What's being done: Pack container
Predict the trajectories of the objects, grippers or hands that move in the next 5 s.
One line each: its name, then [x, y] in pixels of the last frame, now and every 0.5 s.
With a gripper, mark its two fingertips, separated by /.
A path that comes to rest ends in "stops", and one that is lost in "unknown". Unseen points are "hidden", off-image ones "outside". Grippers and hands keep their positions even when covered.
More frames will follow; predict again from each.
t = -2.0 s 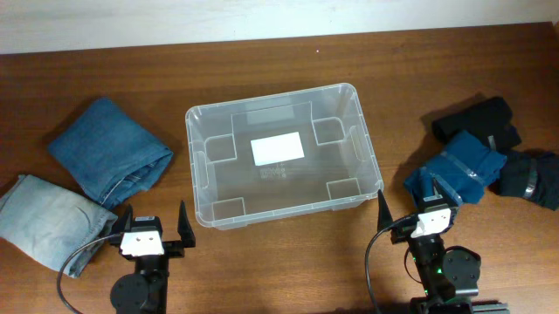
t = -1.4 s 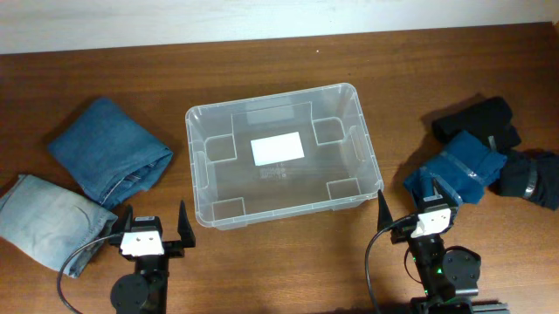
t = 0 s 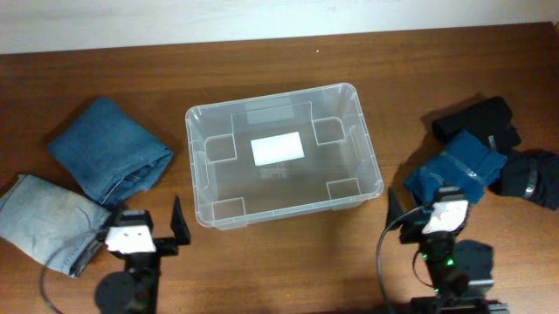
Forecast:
blue taped clothing bundle: [456, 172] [445, 184] [443, 182] [440, 180] [381, 152] [302, 141] [245, 172] stops
black taped clothing bundle: [476, 126] hidden hidden [476, 126] [476, 126] [476, 126] [476, 126] [473, 130] [471, 125] [442, 130] [334, 155]
left gripper: [122, 201]/[177, 195] [150, 167]/[174, 163] [149, 159]/[172, 154] [147, 150]/[169, 144] stops
right gripper: [390, 188]/[445, 181] [411, 166]/[413, 137] [428, 172]/[432, 149] [445, 178]/[452, 161] [394, 159]/[398, 140] [328, 133]/[327, 111] [297, 118]/[293, 98] [473, 112]/[484, 93] [460, 141]/[470, 126] [433, 146]/[441, 131] [334, 164]/[332, 145]

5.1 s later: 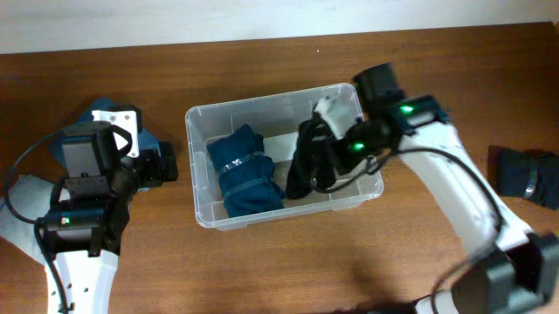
black taped clothing bundle: [313, 160] [323, 166] [323, 166] [323, 166] [323, 166] [323, 166] [323, 166] [323, 166] [329, 165] stops
black taped clothing bundle: [529, 177] [529, 177] [529, 177] [527, 173] [469, 150] [336, 109] [292, 160] [295, 169] [302, 167] stops
folded light blue jeans: [52, 222] [52, 222] [52, 222] [52, 222] [52, 222] [52, 222] [52, 222] [52, 222] [52, 222] [57, 218] [62, 213]
left gripper: [148, 149]/[169, 143] [148, 150]/[170, 144] [149, 150]/[171, 144] [149, 149]/[171, 143] [149, 150]/[171, 144] [149, 151]/[171, 145] [149, 152]/[171, 146] [149, 152]/[171, 146] [105, 174]/[125, 166] [83, 194]/[103, 188] [61, 213]/[82, 211]
right gripper: [314, 167]/[310, 148] [335, 153]/[325, 129] [501, 142]/[510, 118] [511, 183]/[520, 164] [460, 167]/[465, 148] [345, 135]/[341, 113] [283, 171]/[275, 152] [280, 179]/[270, 159] [286, 157]/[274, 135] [290, 151]/[278, 130] [294, 146]/[282, 124]

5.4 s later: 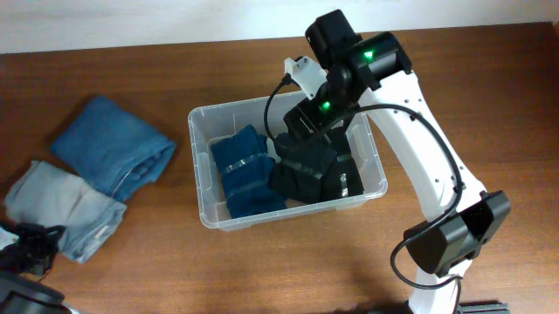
folded light blue jeans: [66, 209] [111, 167] [276, 118] [325, 150] stops
folded dark blue jeans: [114, 148] [122, 142] [122, 142] [122, 142] [122, 142] [128, 143] [175, 150] [221, 156] [257, 161] [253, 162] [250, 163]
left gripper: [44, 229]/[65, 229] [90, 179]/[101, 171] [261, 146]/[269, 129] [270, 154]/[280, 147] [88, 126]/[109, 135] [110, 154]/[119, 144] [158, 161]/[163, 147] [207, 167]/[207, 151] [245, 170]/[242, 150] [242, 154]/[242, 128] [195, 134]/[190, 103]
right gripper: [297, 141]/[285, 120] [350, 112]/[343, 80] [438, 99]/[443, 57] [436, 100]/[441, 58] [436, 100]/[441, 58] [436, 100]/[441, 58] [436, 101]/[441, 58] [435, 102]/[440, 59] [435, 103]/[440, 59] [434, 103]/[439, 59] [424, 102]/[428, 58]

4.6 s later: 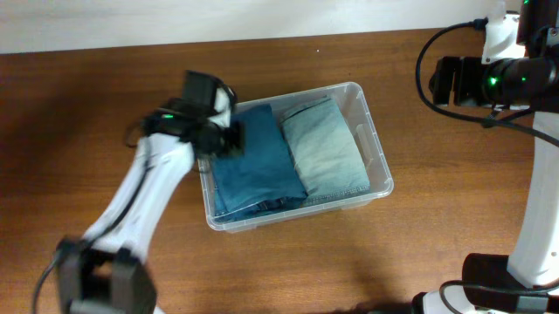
left gripper: [241, 152]/[242, 125] [188, 131]/[182, 100] [148, 141]/[143, 114] [86, 176]/[135, 185] [88, 196]/[141, 202] [88, 196]/[141, 202] [88, 196]/[141, 202] [97, 199]/[150, 200] [113, 203]/[166, 195] [133, 202]/[187, 201] [139, 201]/[193, 203]
right gripper: [434, 103]/[439, 59] [423, 101]/[426, 58] [385, 108]/[382, 70] [420, 173]/[423, 134] [416, 245]/[478, 235] [404, 211]/[467, 200] [388, 186]/[446, 175] [384, 189]/[439, 177] stops

